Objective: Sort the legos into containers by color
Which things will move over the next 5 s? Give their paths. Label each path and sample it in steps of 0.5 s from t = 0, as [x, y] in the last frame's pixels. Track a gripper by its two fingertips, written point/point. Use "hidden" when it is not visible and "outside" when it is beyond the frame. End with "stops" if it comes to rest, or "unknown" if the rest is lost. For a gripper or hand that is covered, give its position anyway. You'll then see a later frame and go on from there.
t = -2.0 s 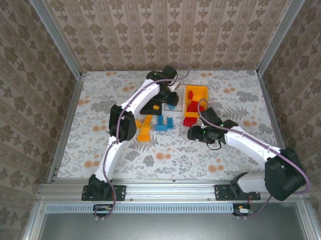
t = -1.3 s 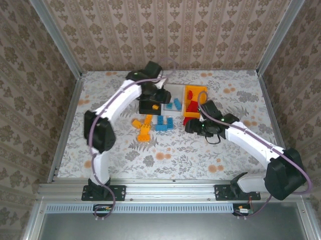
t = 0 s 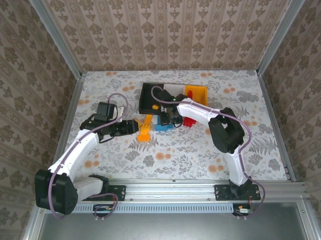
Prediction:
blue lego brick: [170, 123] [174, 122] [177, 122] [178, 101] [173, 94] [173, 101] [173, 105] stops
robot's left gripper: [128, 130]/[137, 128] [128, 130]/[137, 128] [128, 130]/[138, 128] [130, 132]/[142, 130] [126, 133]/[140, 130] [124, 135]/[139, 132] [126, 136]/[140, 133] [134, 135]/[149, 133] [152, 128]/[166, 132] [154, 129]/[168, 135] [156, 130]/[165, 135]
robot's right gripper: [165, 123]/[174, 122] [168, 123]/[175, 122] [175, 128]/[180, 128] [175, 100]/[181, 100] [169, 93]/[174, 93] [170, 100]/[175, 99] [168, 96]/[177, 95] [182, 123]/[192, 123] [186, 128]/[197, 129] [192, 128]/[203, 130] [192, 128]/[203, 130]

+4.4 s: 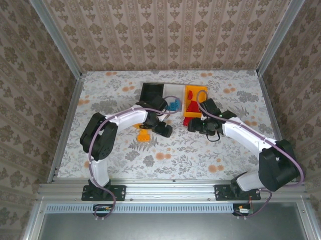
robot's left gripper: [154, 129]/[167, 135] [156, 130]/[166, 135] [157, 130]/[166, 134] [161, 100]/[171, 104] [166, 99]/[176, 103] [163, 102]/[175, 107] [141, 118]/[154, 119] [123, 128]/[136, 125] [121, 127]/[134, 124] stops
robot's right gripper: [191, 128]/[202, 130] [192, 128]/[203, 130] [191, 127]/[203, 130] [190, 131]/[201, 134] [198, 135]/[210, 138] [198, 136]/[210, 139] [190, 136]/[201, 139] [171, 129]/[183, 130] [161, 123]/[173, 123] [156, 123]/[167, 122] [155, 122]/[164, 121]

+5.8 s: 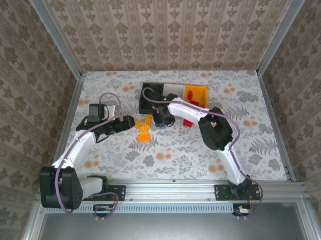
blue lego brick: [161, 123] [169, 117] [174, 98] stops
red lego brick: [188, 123] [188, 123] [188, 123] [188, 123] hidden [188, 123] [187, 123] [187, 122] hidden [199, 98] [197, 102]
robot's left gripper: [122, 126]/[134, 122] [122, 127]/[134, 122] [126, 132]/[139, 129] [126, 131]/[140, 129] [135, 131]/[150, 131] [134, 130]/[149, 130] [130, 131]/[145, 130] [130, 132]/[145, 131] [130, 132]/[145, 131] stops
robot's right gripper: [159, 124]/[164, 124] [166, 118]/[172, 118] [170, 99]/[176, 100] [174, 104]/[185, 104] [188, 129]/[201, 130] [183, 125]/[196, 127] [181, 122]/[192, 123] [184, 122]/[192, 123] [193, 109]/[201, 111] [195, 93]/[204, 95] [194, 102]/[208, 105]

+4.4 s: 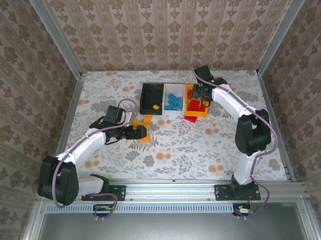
red lego brick: [191, 119] [191, 119] hidden [191, 119] [188, 119] [186, 119] [189, 124] [194, 118] [193, 102] [192, 97] [191, 97]
robot's left gripper: [130, 134]/[145, 133] [130, 135]/[145, 134] [130, 134]/[145, 133] [130, 135]/[144, 135] [129, 136]/[144, 135] [129, 136]/[144, 135] [129, 136]/[144, 135] [129, 136]/[144, 135] [127, 136]/[142, 134] [128, 137]/[142, 135] [135, 140]/[150, 141]
robot's right gripper: [196, 94]/[203, 96] [194, 94]/[207, 97] [187, 122]/[202, 124] [185, 116]/[199, 119] [180, 119]/[192, 121] [183, 118]/[188, 118] [185, 127]/[190, 127] [191, 113]/[196, 114] [191, 95]/[196, 96] [190, 98]/[200, 100] [195, 108]/[206, 111]

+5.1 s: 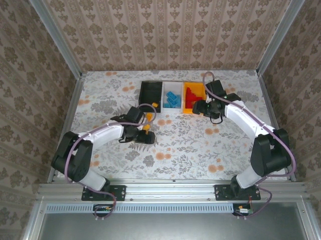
robot's left gripper: [137, 139]/[151, 141] [139, 138]/[153, 141] [140, 139]/[150, 142] [147, 129]/[157, 131] [143, 89]/[154, 90] [145, 93]/[156, 94] [143, 94]/[157, 96] [134, 100]/[150, 102] [130, 116]/[147, 117] [133, 126]/[150, 128] [136, 129]/[150, 131]
robot's right gripper: [196, 111]/[206, 113] [195, 115]/[205, 118] [195, 116]/[205, 120] [195, 119]/[205, 122] [194, 130]/[204, 133] [194, 134]/[205, 137] [195, 133]/[206, 136] [193, 134]/[204, 137] [190, 136]/[201, 139] [189, 135]/[200, 139] [187, 136]/[198, 139]

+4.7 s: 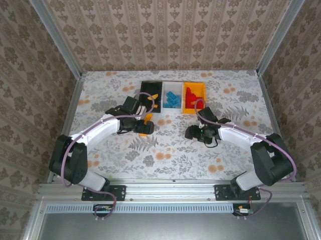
rounded orange lego piece: hidden hidden hidden hidden hidden hidden [148, 109] [151, 109] [157, 106] [155, 99] [152, 94]
robot's left gripper: [134, 127]/[150, 129] [138, 129]/[152, 131] [141, 127]/[153, 130] [144, 129]/[151, 131] [145, 130]/[150, 131] [147, 129]/[152, 130] [146, 118]/[152, 118] [148, 118]/[153, 117] [155, 113]/[159, 112] [153, 102]/[158, 101] [149, 99]/[153, 97]
robot's right gripper: [188, 136]/[199, 139] [187, 136]/[198, 139] [186, 134]/[198, 137] [186, 134]/[198, 137] [186, 134]/[198, 137] [187, 133]/[199, 137] [188, 133]/[200, 136] [190, 138]/[202, 141] [191, 139]/[204, 141] [193, 134]/[206, 136] [194, 129]/[206, 131]

